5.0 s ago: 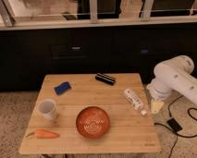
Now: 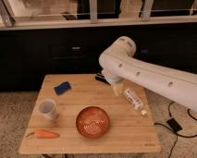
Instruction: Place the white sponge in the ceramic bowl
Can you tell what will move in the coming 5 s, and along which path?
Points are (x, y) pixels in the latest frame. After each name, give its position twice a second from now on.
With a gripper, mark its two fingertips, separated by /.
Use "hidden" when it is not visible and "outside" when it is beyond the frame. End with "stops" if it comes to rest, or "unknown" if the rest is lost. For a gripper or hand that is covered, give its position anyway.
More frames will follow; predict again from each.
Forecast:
robot's right gripper: (118, 96)/(104, 76) (111, 93)/(97, 75) (104, 92)/(88, 75) (97, 90)/(80, 75) (92, 90)/(75, 75) (87, 89)/(69, 76) (82, 88)/(63, 77) (77, 88)/(58, 78) (76, 87)/(57, 79) (75, 87)/(55, 79) (74, 87)/(54, 80)

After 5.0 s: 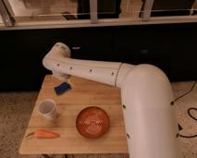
robot's right gripper: (74, 87)/(54, 80) (73, 88)/(54, 80) (72, 88)/(53, 81) (71, 88)/(52, 81) (69, 89)/(51, 81) (68, 90)/(51, 81) (68, 90)/(50, 81) (67, 91)/(50, 82) stops

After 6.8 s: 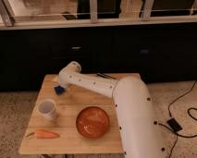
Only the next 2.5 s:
robot's right gripper: (67, 94)/(52, 84) (67, 93)/(52, 82) (67, 92)/(53, 81) (67, 91)/(54, 80) (67, 90)/(54, 79) (69, 91)/(57, 80)

